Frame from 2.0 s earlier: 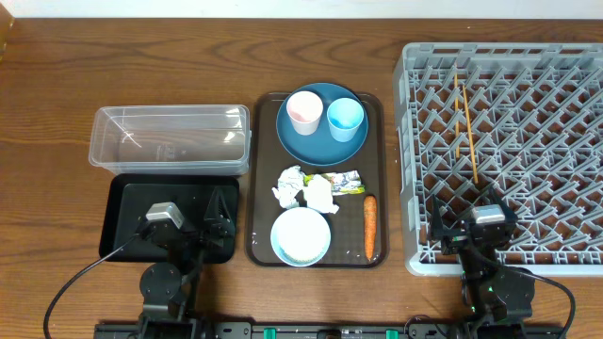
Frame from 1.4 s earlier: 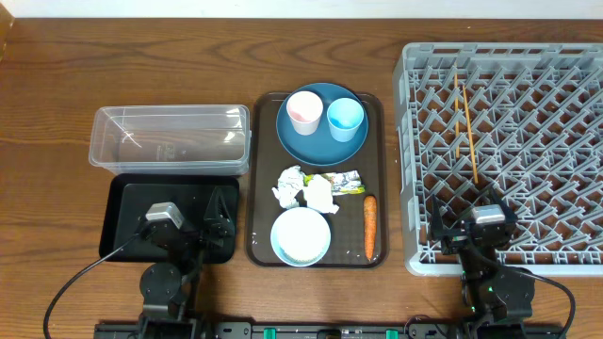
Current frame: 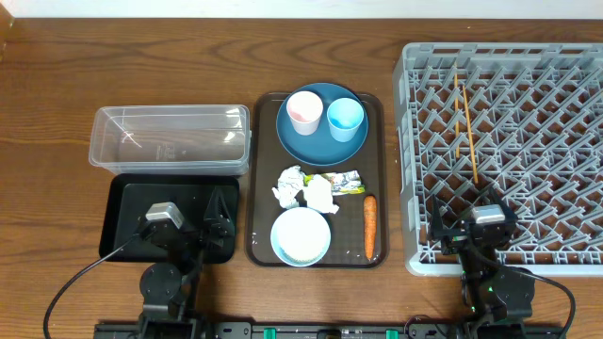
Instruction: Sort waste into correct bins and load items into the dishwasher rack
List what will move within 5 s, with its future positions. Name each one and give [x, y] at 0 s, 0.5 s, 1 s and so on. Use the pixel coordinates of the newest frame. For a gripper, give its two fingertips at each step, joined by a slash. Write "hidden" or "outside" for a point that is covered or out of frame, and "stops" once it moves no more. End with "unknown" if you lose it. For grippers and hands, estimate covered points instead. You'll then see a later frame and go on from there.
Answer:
robot's left gripper: [175, 195]/[217, 189] [175, 195]/[217, 189] [175, 195]/[217, 189] [175, 195]/[217, 189] [175, 195]/[217, 189] [175, 195]/[217, 189] [175, 195]/[217, 189] [175, 195]/[217, 189] [175, 195]/[217, 189] [179, 209]/[219, 199] [160, 237]/[207, 221]

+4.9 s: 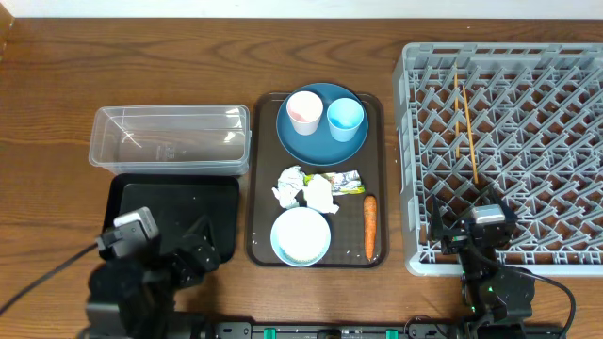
crumpled white paper: [288, 186] [288, 186] [288, 186] [288, 186] [288, 186] [289, 187] [287, 184] hidden [195, 151] [198, 150] [200, 149]
robot's left gripper: [161, 234]/[207, 218] [173, 245]/[211, 230] [204, 244]/[232, 228] [265, 200]/[295, 194] [272, 183]/[304, 179] [278, 188]/[294, 186] [282, 178]/[283, 178] [211, 150]/[213, 149] [174, 149]/[175, 148] [164, 152]/[197, 132] [215, 161]/[250, 143]

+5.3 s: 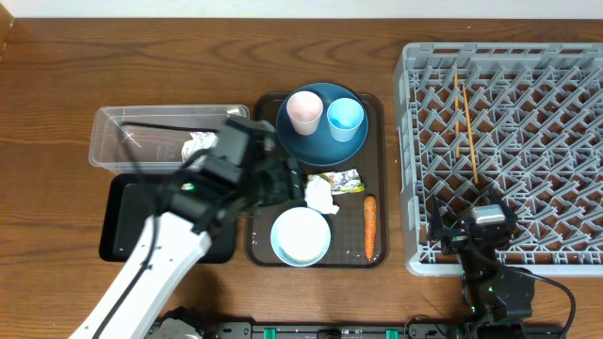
crumpled white paper: [320, 195] [320, 195] [320, 195] [319, 195] hidden hidden hidden hidden [161, 154] hidden [151, 152]
robot's left gripper: [269, 186]/[306, 178] [287, 196]/[320, 193] [299, 200]/[327, 198] [308, 199]/[317, 198] [312, 196]/[313, 196] [281, 162]/[282, 162] [181, 137]/[183, 136] [147, 142]/[148, 141] [130, 142]/[157, 121] [243, 165]/[273, 155] [320, 201]/[352, 198]

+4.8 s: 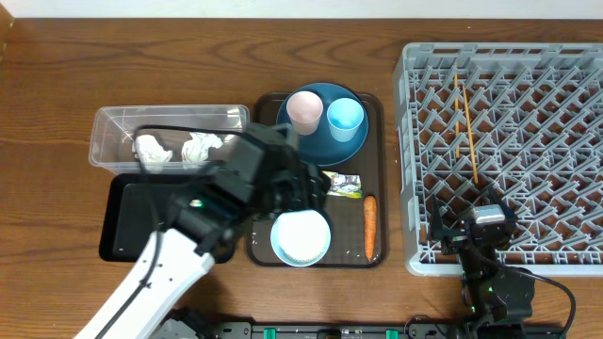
yellow-green snack wrapper: [332, 184] [332, 184] hidden [332, 184] [332, 184] [332, 184] [325, 182] [319, 181] [291, 164] [262, 146] hidden
robot's left gripper: [300, 189]/[332, 185] [339, 202]/[371, 201] [337, 202]/[369, 204] [328, 205]/[363, 206] [337, 188]/[371, 186] [333, 196]/[366, 193] [339, 195]/[352, 194] [334, 207]/[335, 207] [329, 193]/[330, 193] [244, 145]/[245, 144] [170, 131]/[171, 130]

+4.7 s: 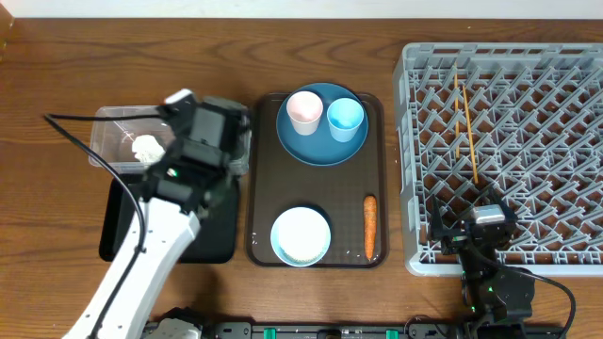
robot's left gripper: [206, 136]/[207, 135] [172, 133]/[178, 129] [220, 148]/[227, 145] [223, 150]/[227, 148] [220, 119]/[230, 114] [282, 210]/[313, 204] [320, 228]/[349, 227] [323, 229]/[341, 230] [314, 234]/[348, 235] [323, 234]/[344, 234] [322, 239]/[339, 240]

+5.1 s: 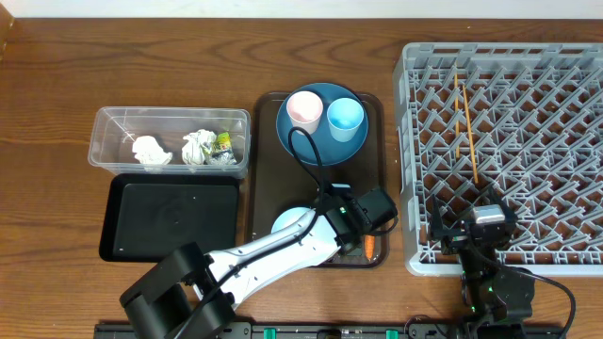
light blue bowl of rice: [301, 236] [301, 236] [301, 236] [301, 236] [301, 236] [296, 236] [285, 236] [250, 217] [210, 203] [185, 201] [186, 201]
robot's left gripper: [323, 239]/[338, 240] [325, 241]/[341, 242] [319, 244]/[334, 245] [320, 245]/[333, 245] [322, 244]/[331, 245] [322, 244]/[324, 244] [312, 237]/[313, 238] [291, 207]/[292, 207] [225, 190]/[226, 189] [188, 183]/[189, 183] [181, 191]/[182, 190]

